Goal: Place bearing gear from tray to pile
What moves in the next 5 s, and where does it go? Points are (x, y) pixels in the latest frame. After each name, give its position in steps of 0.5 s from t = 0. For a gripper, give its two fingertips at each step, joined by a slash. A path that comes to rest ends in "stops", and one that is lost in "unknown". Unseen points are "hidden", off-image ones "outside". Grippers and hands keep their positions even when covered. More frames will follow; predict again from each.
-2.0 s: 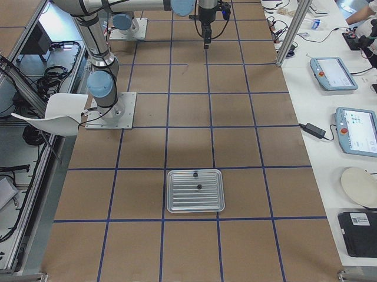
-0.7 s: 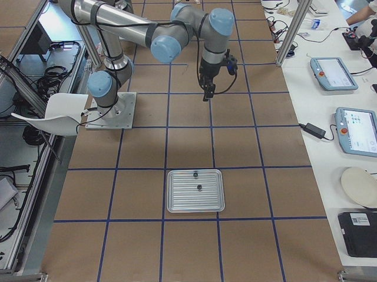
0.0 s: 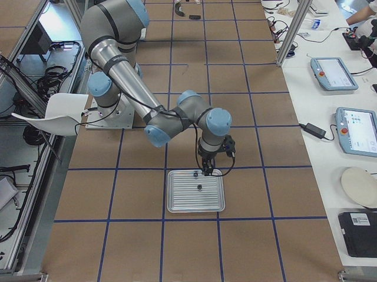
small black bearing gear: (200, 187) (200, 187) (200, 187) (200, 187) hidden hidden hidden (216, 125) (209, 79) hidden hidden
robot's right gripper: (201, 155)/(204, 173) (199, 178)/(202, 195) (200, 182)/(203, 198) (198, 182)/(200, 196) (198, 186)/(200, 194) (199, 187)/(200, 192) (208, 170)/(209, 175) (218, 118)/(219, 122) (213, 68)/(213, 71) (197, 51)/(198, 53) (194, 51)/(195, 55)

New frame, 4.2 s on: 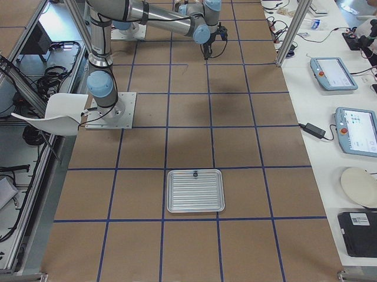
small black bearing gear: (206, 59) hidden hidden hidden hidden (194, 55) stops
robot's left gripper: outside/(186, 5) outside/(187, 4) outside/(187, 5) (187, 1)/(187, 8) (189, 13)/(188, 21) (191, 31)/(189, 39) (193, 41)/(190, 49) (195, 46)/(193, 54) (195, 50)/(194, 55) stops
robot's right gripper: (205, 56)/(206, 59) (193, 51)/(194, 53) (199, 49)/(201, 56) (210, 65)/(219, 76) (206, 108)/(219, 120) (191, 148)/(208, 157) (188, 173)/(206, 178) (188, 171)/(205, 176) (189, 173)/(205, 177) (191, 174)/(203, 176) (195, 174)/(200, 175)

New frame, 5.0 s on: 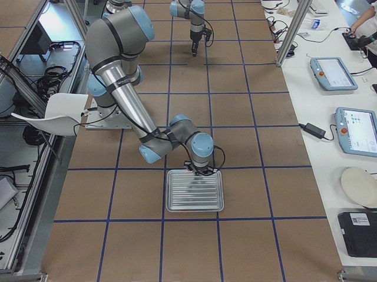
small black bearing gear: (194, 55) (198, 40) (201, 25) (205, 11) hidden hidden hidden hidden hidden hidden hidden
small black bearing gear: (196, 173) (201, 144) (205, 115) (210, 86) (203, 76) (196, 66) (188, 56) stops
robot's left gripper: (195, 52)/(194, 56) (197, 50)/(197, 52) (206, 29)/(206, 31) (204, 6)/(204, 9) outside/(197, 2) (194, 5)/(193, 7) (193, 8)/(192, 10) (192, 8)/(192, 10) (192, 8)/(192, 11) (195, 3)/(196, 10) (202, 2)/(202, 10)
robot's right gripper: (196, 174)/(200, 175) (205, 150)/(209, 153) (214, 110)/(217, 113) (207, 79)/(209, 82) (193, 57)/(194, 60) (189, 52)/(190, 56) (201, 50)/(202, 60) (213, 49)/(213, 60) (206, 34)/(206, 46) stops

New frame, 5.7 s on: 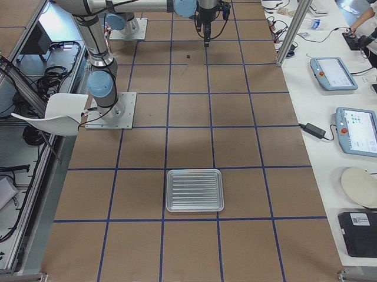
robot's left gripper: (201, 24)/(198, 32) (195, 35)/(192, 43) (194, 43)/(191, 51) (192, 48)/(189, 55) (191, 50)/(188, 57) (190, 53)/(188, 57) (191, 53)/(190, 55) (201, 36)/(200, 37) (205, 10)/(204, 11) outside/(199, 1) (195, 5)/(195, 6)

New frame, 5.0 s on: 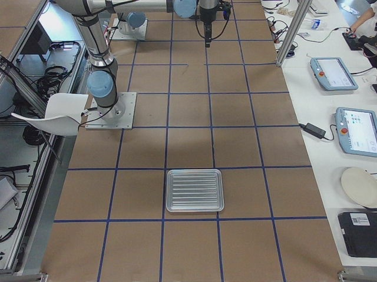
robot's left gripper: (195, 5)/(194, 7) (193, 7)/(193, 9) (192, 6)/(192, 8) (191, 7)/(191, 8) (192, 5)/(191, 9) outside/(196, 1) outside outside outside outside outside
robot's right gripper: (207, 35)/(207, 47) (207, 35)/(207, 47) (207, 35)/(207, 46) (207, 36)/(208, 47) (207, 36)/(208, 47) (207, 36)/(208, 47) (207, 36)/(208, 47) (207, 35)/(208, 47) (205, 34)/(205, 45) (201, 30)/(202, 41) (200, 34)/(203, 46)

